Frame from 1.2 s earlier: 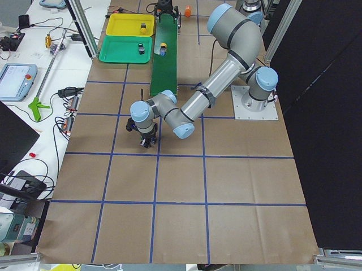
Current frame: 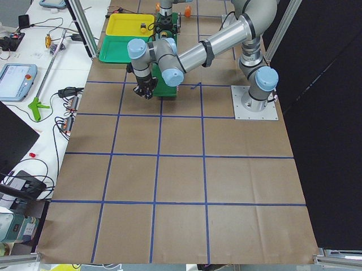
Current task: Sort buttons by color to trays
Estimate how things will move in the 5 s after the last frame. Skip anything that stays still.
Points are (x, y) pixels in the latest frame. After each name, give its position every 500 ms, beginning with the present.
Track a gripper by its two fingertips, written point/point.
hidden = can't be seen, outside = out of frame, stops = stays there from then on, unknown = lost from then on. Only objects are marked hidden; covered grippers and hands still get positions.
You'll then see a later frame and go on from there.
yellow push button: (164, 36) (161, 26) (159, 16) (153, 16) (144, 21) (136, 27) (133, 29) stops
green push button: (148, 95) (155, 86) (162, 78) (165, 73) (165, 69) (165, 65) (166, 59) (166, 53) (167, 47) (166, 42) (165, 37)
robot's left gripper: (146, 99)/(151, 96) (153, 79)/(159, 77) (161, 76)/(166, 75) (161, 80)/(168, 79) (155, 73)/(170, 68) (164, 61)/(173, 51) (171, 52)/(176, 41) (176, 49)/(179, 38) (177, 48)/(180, 37) stops
robot's right gripper: (172, 40)/(160, 39) (169, 37)/(161, 37) (164, 25)/(158, 24) (151, 12)/(146, 12) (136, 23)/(131, 22) (139, 22)/(129, 21) (156, 9)/(144, 10) (171, 13)/(158, 12) (173, 25)/(160, 24) (172, 40)/(159, 38) (172, 40)/(160, 39)

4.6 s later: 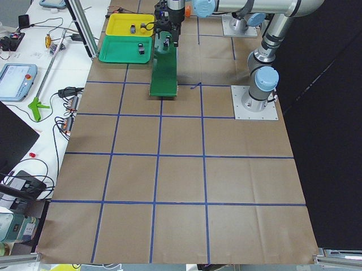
green push button: (166, 42) (165, 36) (164, 30) (158, 25) (141, 24) (132, 31) (129, 42) (128, 51) stops
robot's right gripper: (172, 41)/(160, 39) (172, 40)/(160, 39) (168, 35)/(163, 35) (161, 23)/(156, 22) (143, 22)/(139, 20) (132, 35)/(128, 34) (136, 41)/(125, 39) (146, 22)/(133, 20) (168, 0)/(154, 0) outside outside

